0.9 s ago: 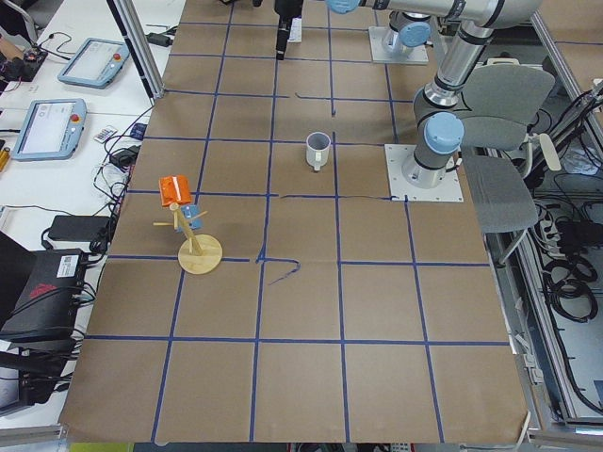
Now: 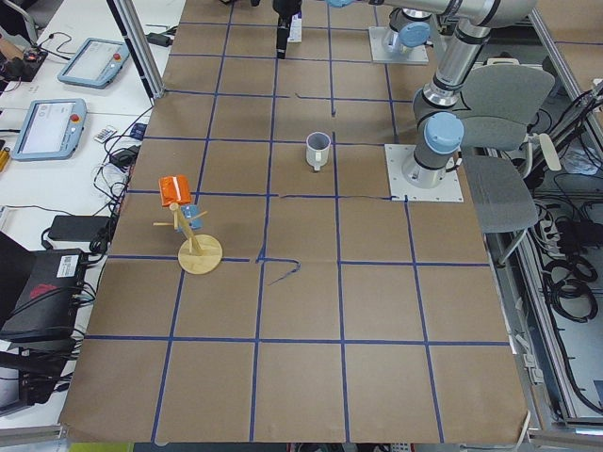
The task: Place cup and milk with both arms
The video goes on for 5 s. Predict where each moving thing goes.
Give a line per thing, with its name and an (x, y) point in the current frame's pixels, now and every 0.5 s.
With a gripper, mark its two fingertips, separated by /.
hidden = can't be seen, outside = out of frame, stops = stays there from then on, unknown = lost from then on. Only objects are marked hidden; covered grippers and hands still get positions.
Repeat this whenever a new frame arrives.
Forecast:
white mug: (318, 151) (318, 151) (318, 151) (318, 151) (318, 151) (319, 151) (320, 151) (313, 148) (292, 134) (274, 111) (256, 88)
right gripper: (281, 59)/(282, 56) (281, 59)/(282, 56) (284, 59)/(284, 56) (292, 70)/(290, 66) (308, 99)/(303, 93) (316, 117)/(310, 112) (320, 131)/(313, 126) (315, 136)/(309, 132) (292, 123)/(289, 119) (272, 101)/(272, 97) (253, 79)/(255, 75)

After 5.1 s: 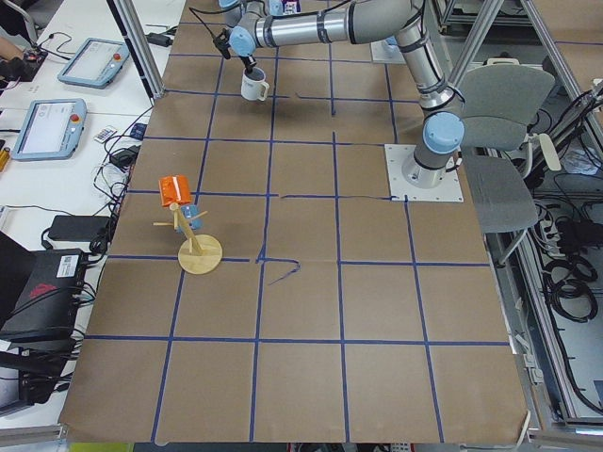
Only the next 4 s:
blue and white milk carton: (291, 15) (278, 21) (266, 26) (254, 33) (247, 48) (243, 59) stops
right gripper: (250, 75)/(253, 72) (254, 72)/(254, 68) (257, 69)/(256, 65) (262, 67)/(260, 62) (274, 67)/(273, 62) (282, 67)/(282, 62) stops
left gripper: outside outside outside (254, 18)/(254, 14) (247, 34)/(247, 30) (243, 45)/(243, 40) (245, 47)/(245, 42) outside outside

